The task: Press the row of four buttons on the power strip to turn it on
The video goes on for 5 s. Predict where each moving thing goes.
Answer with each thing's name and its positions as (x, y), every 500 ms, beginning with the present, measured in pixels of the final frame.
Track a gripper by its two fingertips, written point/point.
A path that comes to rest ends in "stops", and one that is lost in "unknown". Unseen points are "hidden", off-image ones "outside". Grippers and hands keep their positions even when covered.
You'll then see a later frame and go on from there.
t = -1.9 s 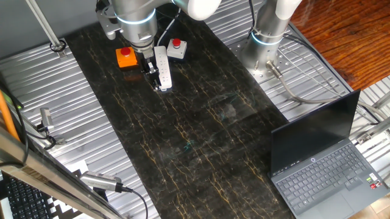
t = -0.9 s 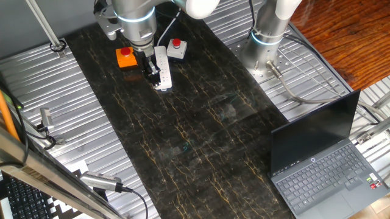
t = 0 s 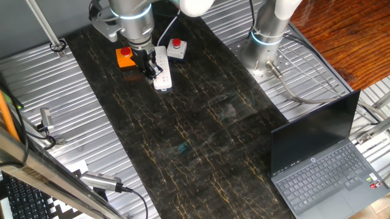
gripper: (151, 81)/(151, 81) (149, 81)/(149, 81) (152, 72)/(152, 72) (156, 59)/(156, 59) (159, 58)/(159, 58) (159, 58)/(159, 58) (159, 58)/(159, 58) (158, 58)/(158, 58) (156, 52)/(155, 52) (154, 53)/(148, 52) (154, 53)/(145, 52)

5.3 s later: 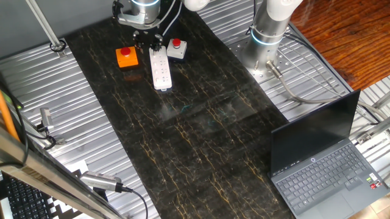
gripper: (153, 54)/(144, 52) (153, 54)/(144, 53) (153, 55)/(144, 54) (153, 56)/(144, 54) (153, 55)/(144, 54) (153, 60)/(144, 59) (154, 61)/(145, 60) (154, 63)/(145, 61) (154, 63)/(145, 62) (156, 64)/(146, 63) (155, 68)/(146, 66)

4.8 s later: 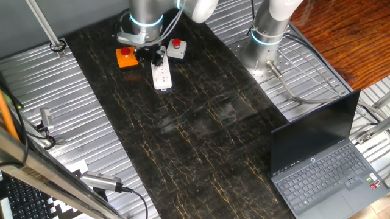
gripper: (154, 68)/(145, 67) (155, 70)/(146, 68) (155, 71)/(146, 69) (155, 71)/(146, 69) (156, 70)/(147, 68) (154, 76)/(145, 74) (155, 78)/(146, 75) stops

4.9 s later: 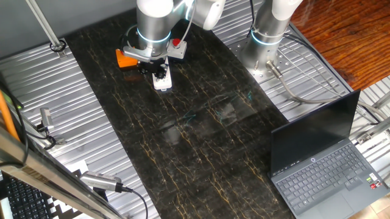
gripper: (157, 79)/(148, 77) (156, 79)/(148, 77) (154, 79)/(149, 78) (156, 79)/(147, 77) (156, 79)/(147, 77) (156, 79)/(147, 77) (156, 79)/(147, 77) (157, 79)/(147, 77) (157, 72)/(148, 70) (158, 69)/(149, 67) (158, 69)/(149, 67)

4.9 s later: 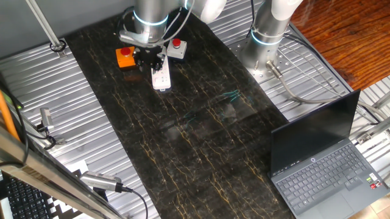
gripper: (153, 72)/(144, 70) (155, 73)/(146, 71) (155, 74)/(146, 72) (155, 77)/(145, 75) (155, 80)/(146, 78) (155, 80)/(145, 78) (155, 80)/(145, 78) (155, 79)/(146, 77) (156, 75)/(147, 73) (158, 69)/(151, 67) (156, 65)/(153, 64)

